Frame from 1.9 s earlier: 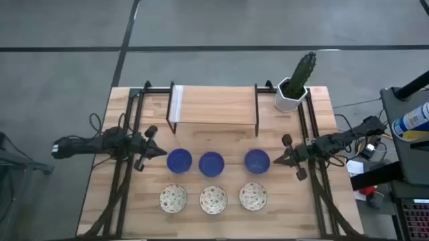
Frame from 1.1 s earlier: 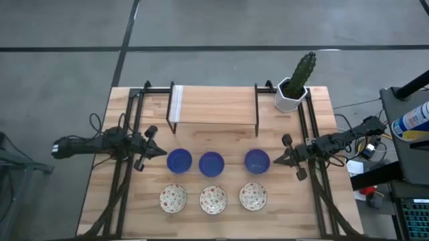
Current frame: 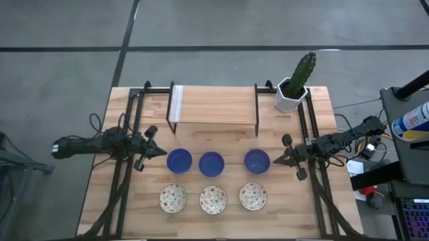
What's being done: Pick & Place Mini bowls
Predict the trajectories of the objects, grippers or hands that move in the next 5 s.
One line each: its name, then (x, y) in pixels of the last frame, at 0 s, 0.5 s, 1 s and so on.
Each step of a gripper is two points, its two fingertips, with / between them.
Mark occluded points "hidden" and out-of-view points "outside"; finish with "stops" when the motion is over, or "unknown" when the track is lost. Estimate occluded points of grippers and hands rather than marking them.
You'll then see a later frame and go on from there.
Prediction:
robot's right gripper: (273, 163)/(273, 163) (275, 161)/(275, 161) (278, 164)/(278, 164) (271, 177)/(271, 177) (257, 202)/(257, 202) (253, 212)/(253, 211) (255, 214)/(254, 209) (256, 213)/(256, 208) (257, 210)/(256, 209) (256, 206)/(256, 206) (255, 201)/(255, 201)

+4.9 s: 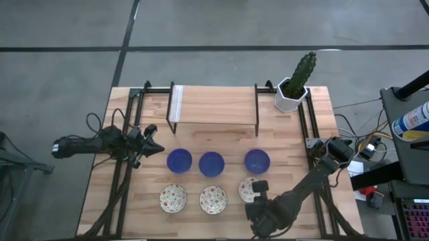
white floral bowl: (252, 191) (250, 177) (240, 157) (236, 124) hidden hidden (241, 98) stops
robot's right gripper: (255, 203)/(254, 203) (253, 189)/(253, 189) (241, 170)/(240, 170) (235, 137)/(235, 137) (234, 115)/(234, 115) (238, 111)/(238, 110) (238, 111)/(238, 111) (239, 111)/(240, 107) (240, 113)/(241, 108) (240, 147)/(240, 142) (254, 174)/(254, 169)

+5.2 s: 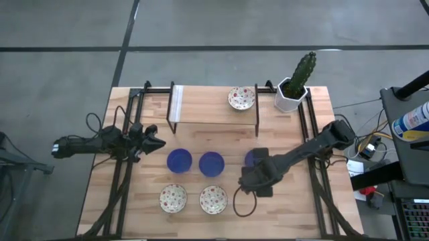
blue bowl: (257, 161) (257, 161) (257, 161) (257, 161) (256, 161) (249, 162) (238, 157) (228, 151) (218, 139) (211, 115) (210, 106)
robot's right gripper: (258, 175)/(258, 169) (257, 176)/(257, 171) (257, 176)/(257, 172) (259, 175)/(258, 172) (258, 174)/(258, 174) (250, 175)/(250, 175) (240, 176)/(240, 176) (233, 169)/(233, 169) (222, 154)/(222, 154) (212, 128)/(212, 128) (214, 123)/(214, 123)

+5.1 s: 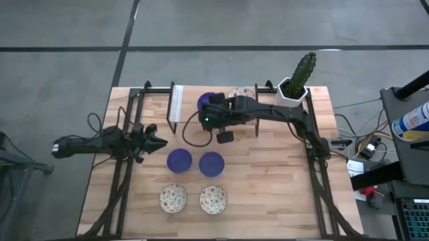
robot's left gripper: (167, 142)/(166, 144) (167, 143)/(167, 145) (167, 143)/(167, 145) (167, 143)/(167, 145) (167, 144)/(167, 145) (168, 144)/(167, 146) (169, 144)/(168, 145) (168, 140)/(167, 142) (171, 144)/(169, 149) (180, 156)/(179, 161) (187, 164)/(187, 170)
robot's right gripper: (214, 120)/(214, 120) (215, 113)/(215, 113) (214, 110)/(214, 110) (216, 112)/(216, 112) (214, 110)/(214, 110) (215, 111)/(215, 108) (217, 127)/(217, 124) (225, 166)/(224, 163) (233, 190)/(233, 187) (241, 197)/(241, 195) (247, 201)/(247, 198)

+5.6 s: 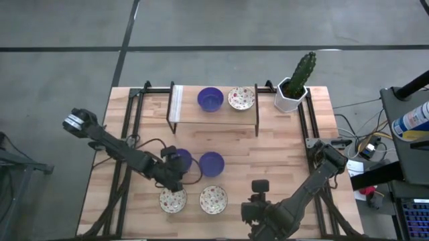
blue bowl: (179, 161) (179, 160) (179, 160) (181, 159) (187, 153) (198, 130) (204, 98) (209, 91) (209, 96) stops
robot's left gripper: (188, 167)/(189, 172) (188, 168)/(189, 173) (188, 167)/(189, 173) (188, 169)/(188, 170) (192, 169)/(192, 169) (203, 142)/(203, 142) (210, 106)/(210, 106) (216, 99)/(216, 99) (214, 102)/(214, 102) (214, 101)/(215, 104) (214, 97)/(216, 101)

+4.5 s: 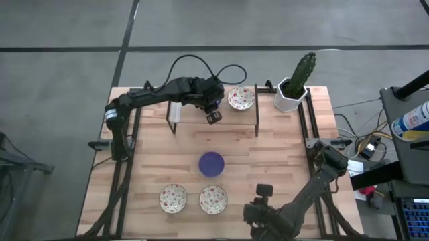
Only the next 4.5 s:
robot's left gripper: (214, 101)/(215, 104) (214, 97)/(216, 101) (208, 98)/(209, 102) (206, 97)/(208, 101) (206, 137)/(206, 142) (200, 163)/(199, 167) (204, 172)/(203, 175) (205, 172)/(204, 176) (206, 169)/(205, 173) (207, 169)/(206, 172)

